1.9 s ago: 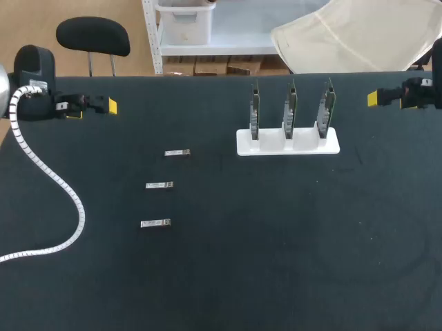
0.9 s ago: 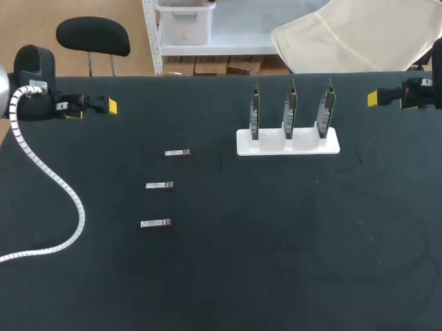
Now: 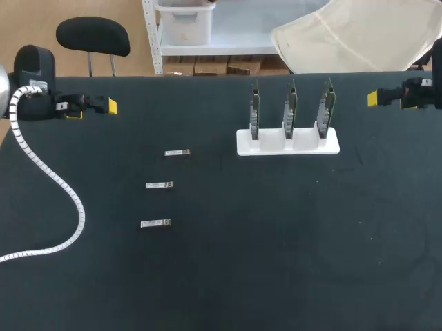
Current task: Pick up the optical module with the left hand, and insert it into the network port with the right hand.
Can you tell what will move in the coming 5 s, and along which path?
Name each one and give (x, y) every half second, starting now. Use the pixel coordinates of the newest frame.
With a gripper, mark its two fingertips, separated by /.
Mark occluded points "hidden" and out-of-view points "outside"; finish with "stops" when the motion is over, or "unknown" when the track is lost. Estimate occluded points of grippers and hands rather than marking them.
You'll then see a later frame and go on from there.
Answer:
robot's left gripper: (81, 114)/(113, 109) (80, 109)/(112, 117) (109, 113)/(129, 135) (110, 109)/(130, 125) (111, 105)/(130, 127) (138, 110)/(143, 141) (154, 120)/(154, 148) (157, 128)/(161, 156) (158, 134)/(160, 162) (169, 137)/(171, 166) (168, 138)/(171, 166)

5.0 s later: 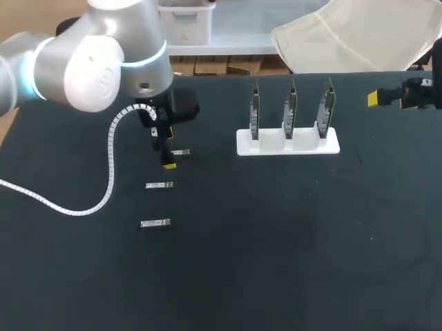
silver optical module: (178, 152) (178, 152) (178, 152) (178, 151) (178, 150) (185, 96) (180, 70) (175, 67) (193, 52) (232, 47) (233, 47)
robot's left gripper: (168, 138)/(171, 166) (168, 140)/(170, 168) (167, 141)/(170, 169) (168, 146)/(170, 161) (169, 150)/(169, 154) (177, 101)/(178, 104) (166, 74)/(168, 77) (165, 75)/(167, 78) (186, 60)/(187, 63) (225, 57)/(226, 59) (228, 56)/(229, 59)

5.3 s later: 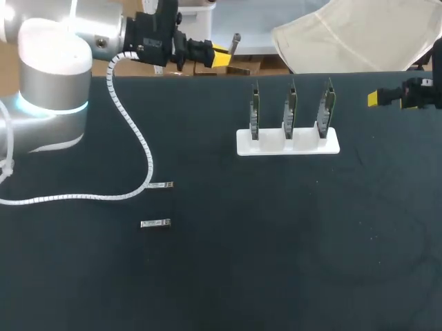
silver optical module: (233, 47) (253, 37) (264, 42) (263, 61) (261, 68) stops
robot's left gripper: (227, 56)/(228, 59) (249, 46)/(250, 49) (260, 52)/(260, 55) (259, 68)/(259, 72) (255, 74)/(256, 78) (256, 76)/(257, 79) (257, 77)/(257, 80) (257, 79)/(257, 83) stops
robot's right gripper: (371, 102)/(401, 105) (371, 102)/(401, 105) (371, 102)/(401, 105) (371, 102)/(401, 105) (371, 102)/(401, 105) (371, 102)/(401, 105) (371, 102)/(401, 105) (371, 102)/(401, 105) (371, 102)/(401, 105) (371, 102)/(401, 105) (362, 84)/(390, 74)

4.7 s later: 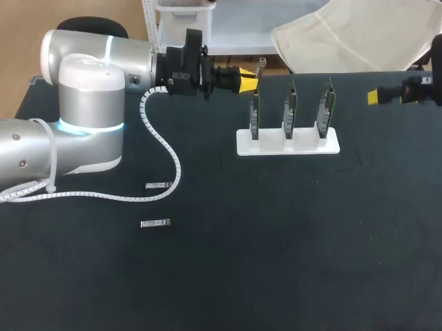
robot's right gripper: (371, 100)/(402, 100) (350, 77)/(376, 66) (343, 71)/(365, 59) (331, 64)/(348, 48) (314, 82)/(317, 55) (296, 76)/(295, 51) (283, 79)/(279, 56) (271, 78)/(267, 55) (264, 75)/(260, 53) (262, 76)/(256, 55) (261, 74)/(255, 54)

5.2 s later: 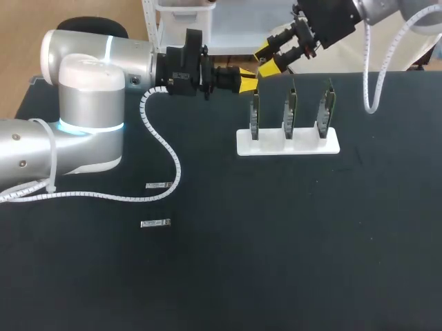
silver optical module: (260, 70) (260, 70) (260, 70) (260, 70) (261, 71) (261, 72) (263, 73) (263, 74) (261, 76) (259, 78) (257, 79)
robot's left gripper: (255, 80)/(256, 83) (255, 80)/(256, 83) (255, 76)/(257, 87) (253, 68)/(257, 93) (237, 70)/(241, 95) (233, 84)/(237, 107) stops
robot's right gripper: (261, 71)/(257, 57) (261, 67)/(260, 64) (261, 67)/(260, 64) (261, 66)/(261, 62) (263, 65)/(262, 62) (264, 66)/(263, 63) (266, 67)/(265, 63) (267, 65)/(266, 61) (262, 70)/(262, 65) (260, 73)/(259, 69) (258, 74)/(257, 69)

